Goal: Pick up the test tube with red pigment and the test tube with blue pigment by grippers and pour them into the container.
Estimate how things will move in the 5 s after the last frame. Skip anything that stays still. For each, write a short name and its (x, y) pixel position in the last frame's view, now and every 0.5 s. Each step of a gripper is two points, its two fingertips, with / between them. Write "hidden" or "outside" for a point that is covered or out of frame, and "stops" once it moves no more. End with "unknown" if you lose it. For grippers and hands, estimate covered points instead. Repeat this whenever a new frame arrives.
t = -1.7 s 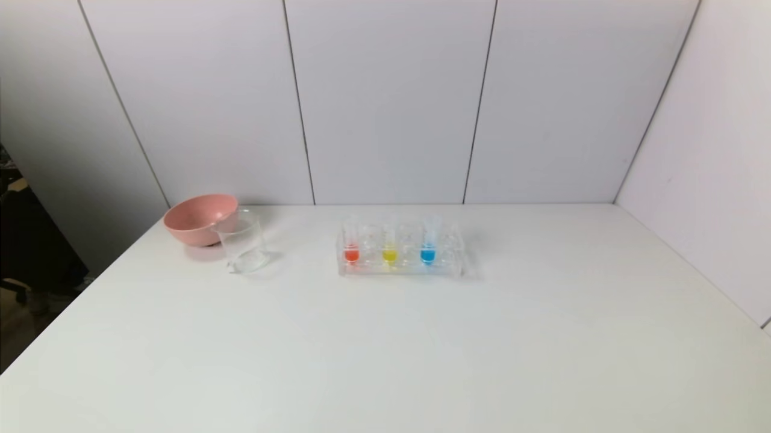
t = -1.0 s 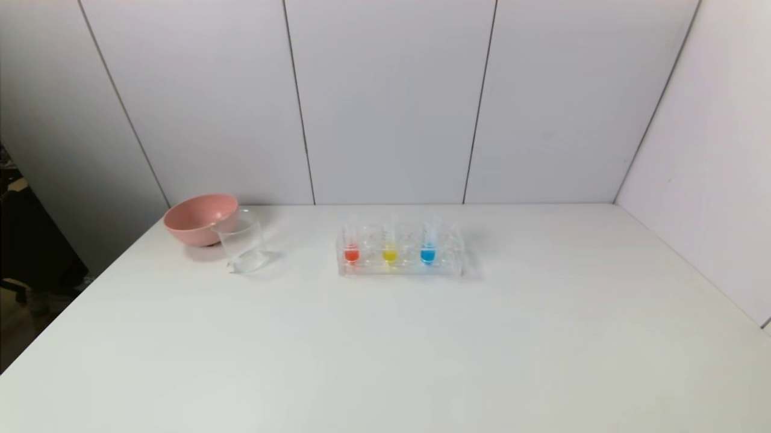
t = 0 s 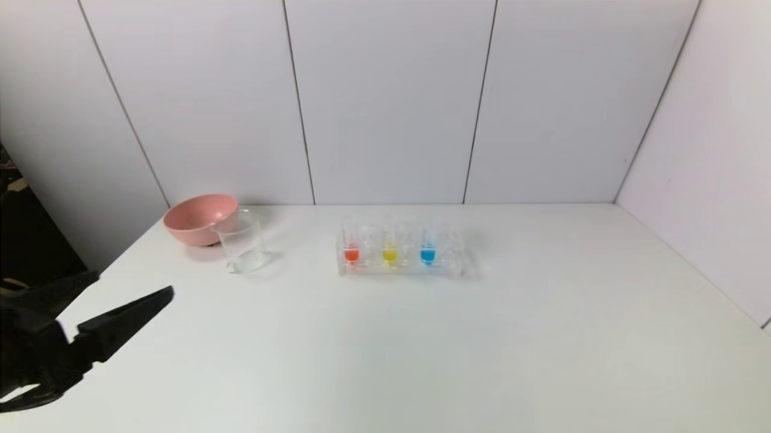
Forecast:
test tube with red pigment: (351, 242) hidden hidden hidden hidden hidden hidden hidden hidden (349, 201) (268, 216)
robot's left gripper: (113, 277)/(178, 289) (252, 248)/(315, 253) (299, 233)/(359, 233) (321, 232)/(375, 231) (318, 228)/(368, 225) (322, 231)/(371, 229) (343, 231)/(359, 231) (345, 226)/(356, 226) (343, 186)/(355, 186) (335, 188)/(348, 189) (256, 202)/(268, 204)

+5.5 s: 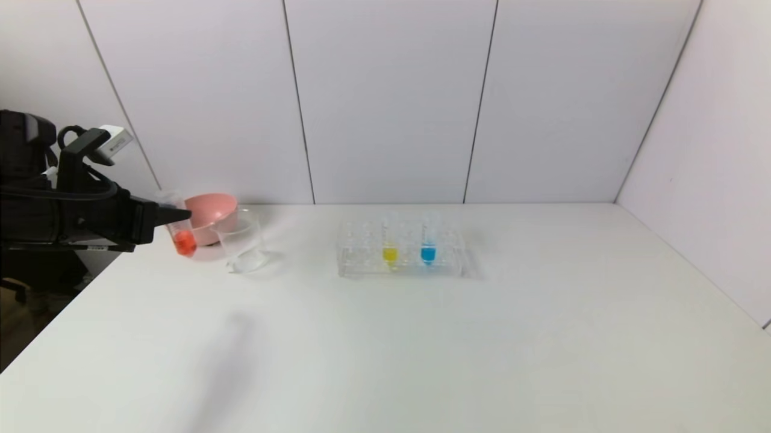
test tube with red pigment: (177, 224) (160, 228) (176, 217) (189, 212) (191, 220) (192, 221) (192, 220) (192, 218) stops
robot's left gripper: (170, 211)/(180, 214) (156, 215)/(166, 218) (173, 205)/(182, 207) (195, 199)/(204, 203) (194, 207)/(202, 213) (195, 205)/(200, 214) (199, 206)/(202, 215) (202, 212)/(204, 223) (202, 212)/(203, 223) (202, 207)/(202, 218) (202, 202)/(202, 213)

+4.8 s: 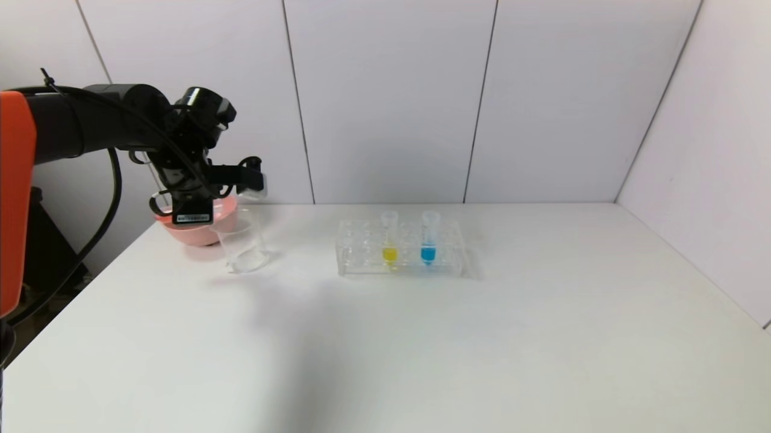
test tube with red pigment: (193, 214) (197, 212) (199, 210) (197, 210) (194, 209) (192, 206) (194, 206) (201, 208) (219, 201) (210, 192) (180, 183)
robot's left gripper: (199, 202)/(200, 213) (205, 201)/(205, 212) (206, 200)/(205, 211) (206, 200)/(205, 211) (201, 199)/(200, 210) (198, 195)/(197, 207) (199, 195)/(198, 207) (207, 200)/(209, 211) (220, 190)/(229, 196) (202, 178)/(216, 179) (154, 162)/(169, 161)

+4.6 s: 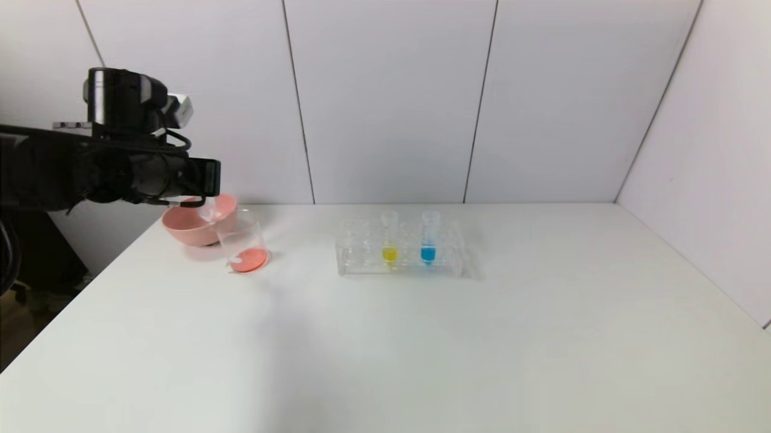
test tube with red pigment: (207, 190) (173, 182) (162, 184) (179, 198) (182, 204) (200, 220) (201, 221) hidden (201, 221) stops
robot's left gripper: (194, 175)/(208, 176) (145, 161)/(161, 160) (157, 166)/(170, 165) (171, 181)/(183, 180) (167, 186)/(192, 182) (150, 181)/(204, 172) (197, 195)/(254, 192) (280, 242)/(344, 242) (358, 243)/(429, 238) (414, 250)/(479, 246) (424, 249)/(481, 250)

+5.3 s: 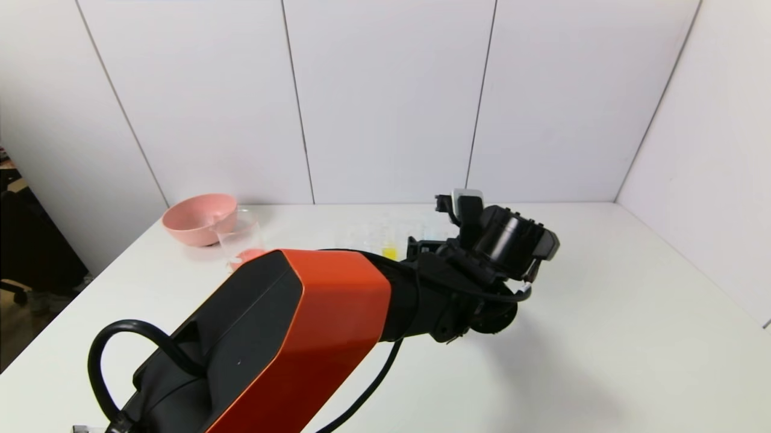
test tube with blue pigment: (429, 241) hidden hidden hidden hidden hidden hidden (383, 233) (266, 228) (183, 229) (155, 221)
robot's left gripper: (415, 239)/(468, 241) (409, 225)/(459, 224) (412, 225)/(457, 225) (428, 225)/(440, 225) (430, 221)/(441, 221) (433, 193)/(446, 192) (431, 186)/(444, 186) (396, 213)/(410, 216) (258, 205)/(268, 208) (151, 212)/(159, 216) (148, 207)/(155, 210)

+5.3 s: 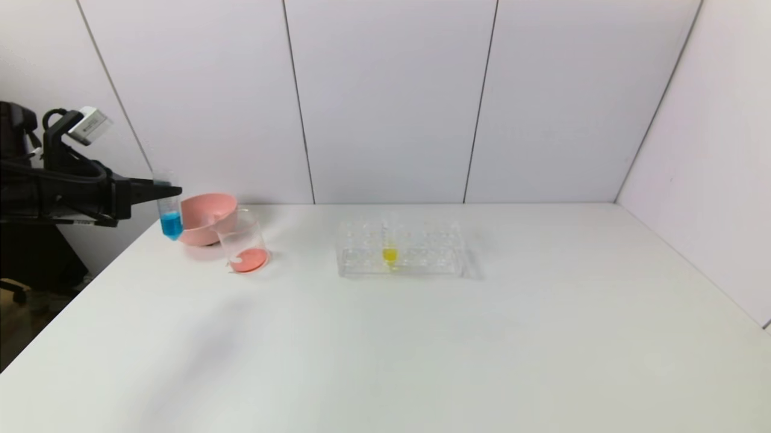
test tube with blue pigment: (167, 204) (184, 192) (182, 201) (174, 215) (189, 216) (187, 215) (186, 217) (186, 220) (182, 220) stops
robot's left gripper: (168, 187)/(174, 190) (189, 165)/(197, 168) (192, 201)/(199, 207) (188, 206)/(192, 215) (207, 204)/(209, 214) (203, 205)/(204, 215) (203, 208)/(203, 219) (202, 210)/(202, 221) (199, 213)/(198, 224) stops

